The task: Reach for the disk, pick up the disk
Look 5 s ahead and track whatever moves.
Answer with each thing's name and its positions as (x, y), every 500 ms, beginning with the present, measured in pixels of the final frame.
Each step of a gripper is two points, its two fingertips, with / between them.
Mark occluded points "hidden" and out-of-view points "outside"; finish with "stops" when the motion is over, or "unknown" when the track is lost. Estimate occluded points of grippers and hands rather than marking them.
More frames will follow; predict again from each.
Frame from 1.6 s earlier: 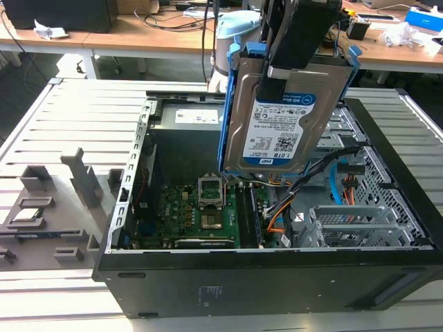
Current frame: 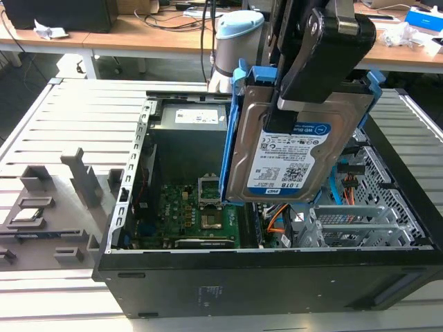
hard disk in blue caddy: (291, 139) (294, 148) (298, 156) (301, 164) (303, 171) (313, 172) (328, 169) (343, 166) (359, 165) (375, 165) (391, 166)
gripper: (277, 103)/(282, 122) (280, 111)/(285, 131) (283, 120)/(288, 142) (286, 129)/(292, 153) (288, 136)/(295, 162) (286, 127)/(291, 153) (302, 127)/(308, 153) (329, 128)/(338, 153) (352, 129)/(362, 154) (368, 129)/(380, 154) (387, 130)/(400, 155)

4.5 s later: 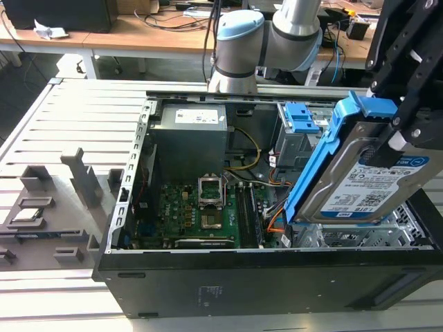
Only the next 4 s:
hard disk in blue caddy: (375, 165) (391, 166) (404, 166) (414, 167) (413, 174) (413, 180) (413, 185) (413, 183) (413, 181)
gripper: (368, 129)/(380, 154) (387, 130)/(400, 155) (401, 131)/(415, 155) (412, 132)/(427, 156) (412, 141)/(427, 165) (410, 152)/(424, 176) (410, 156)/(423, 180) (408, 155)/(422, 178) (408, 152)/(422, 173)

